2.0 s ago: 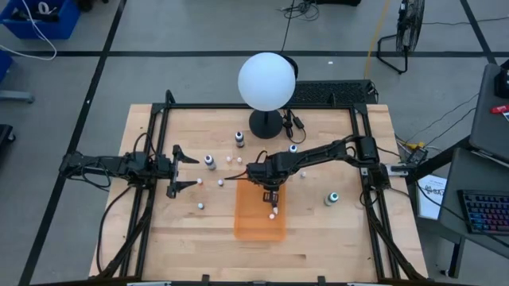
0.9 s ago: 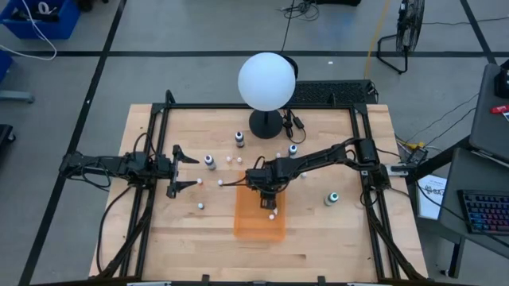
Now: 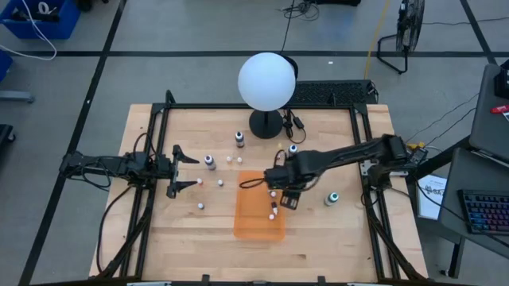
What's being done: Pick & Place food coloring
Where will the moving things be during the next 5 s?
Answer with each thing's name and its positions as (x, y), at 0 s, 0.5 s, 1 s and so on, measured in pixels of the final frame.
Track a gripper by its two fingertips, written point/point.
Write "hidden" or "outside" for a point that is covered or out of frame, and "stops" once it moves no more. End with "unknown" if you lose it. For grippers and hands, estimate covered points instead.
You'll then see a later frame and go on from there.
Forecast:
robot's right gripper: (291, 190)/(293, 181) (301, 178)/(305, 169) (301, 174)/(304, 166) (299, 177)/(302, 170) (298, 177)/(302, 170) (298, 178)/(302, 171) (296, 178)/(297, 175) (274, 186)/(275, 183) (260, 206)/(260, 203) (265, 207)/(265, 204) (265, 212)/(264, 204)

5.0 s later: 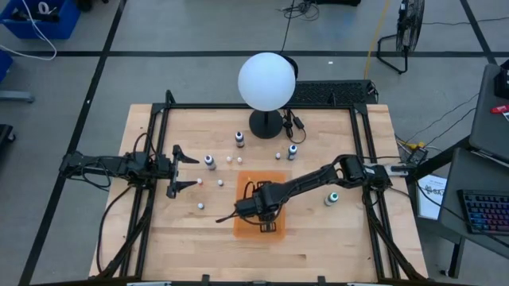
large green-topped food coloring bottle: (331, 199) (331, 199) (331, 199) (331, 199) hidden hidden hidden hidden (296, 194) (270, 184) hidden
robot's right gripper: (265, 212)/(264, 204) (262, 212)/(262, 201) (266, 204)/(266, 193) (279, 174)/(281, 163) (322, 184)/(329, 175) (333, 196)/(340, 189) (328, 200)/(334, 192) (326, 200)/(330, 194) (297, 193)/(298, 187) (273, 184)/(275, 176) (277, 183)/(278, 176)

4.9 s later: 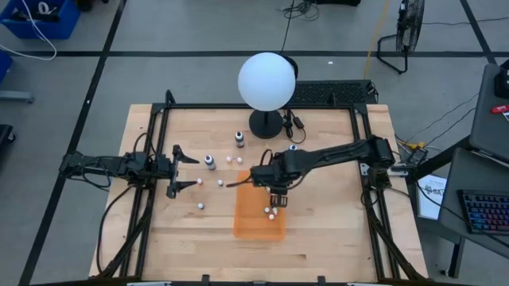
large blue-topped food coloring bottle: (292, 152) (292, 152) (292, 152) hidden (292, 152) hidden hidden hidden hidden (295, 173) hidden
robot's right gripper: (276, 186)/(277, 179) (279, 186)/(280, 180) (278, 189)/(280, 176) (280, 167)/(285, 154) (287, 142)/(293, 132) (287, 148)/(293, 138) (291, 154)/(297, 144) (288, 154)/(293, 145) (290, 152)/(292, 147) (296, 165)/(298, 159) (289, 207)/(289, 199)

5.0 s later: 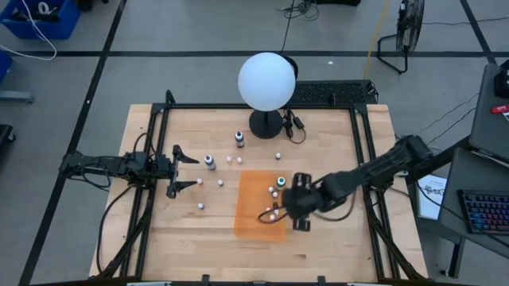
robot's right gripper: (289, 207)/(289, 199) (277, 205)/(277, 198) (280, 202)/(280, 195) (283, 204)/(282, 197) (281, 210)/(282, 197) (283, 206)/(286, 191) (283, 157)/(289, 144) (279, 152)/(284, 141) (275, 157)/(279, 146) (274, 159)/(277, 150) (275, 156)/(275, 155)

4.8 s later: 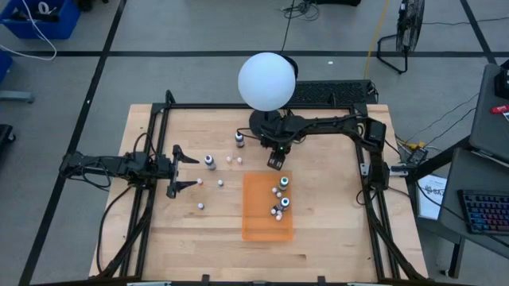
robot's right gripper: (274, 158)/(276, 153) (272, 156)/(272, 154) (262, 178)/(262, 176) (266, 215)/(266, 213) (270, 229)/(270, 227) (272, 228)/(271, 226) (269, 235)/(268, 226) (274, 236)/(273, 227) (311, 222)/(308, 212) (331, 206)/(325, 197) (348, 170)/(346, 160)

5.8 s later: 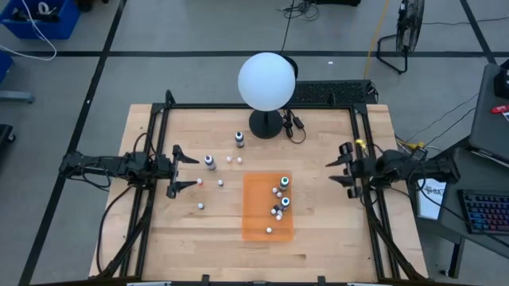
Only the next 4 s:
robot's left gripper: (201, 162)/(199, 182) (201, 162)/(199, 182) (201, 162)/(199, 182) (199, 159)/(196, 178) (197, 158)/(194, 176) (198, 159)/(201, 172) (203, 184)/(207, 202) (200, 195)/(204, 212) (200, 199)/(204, 216)
robot's right gripper: (328, 176)/(327, 166) (320, 178)/(318, 169) stops

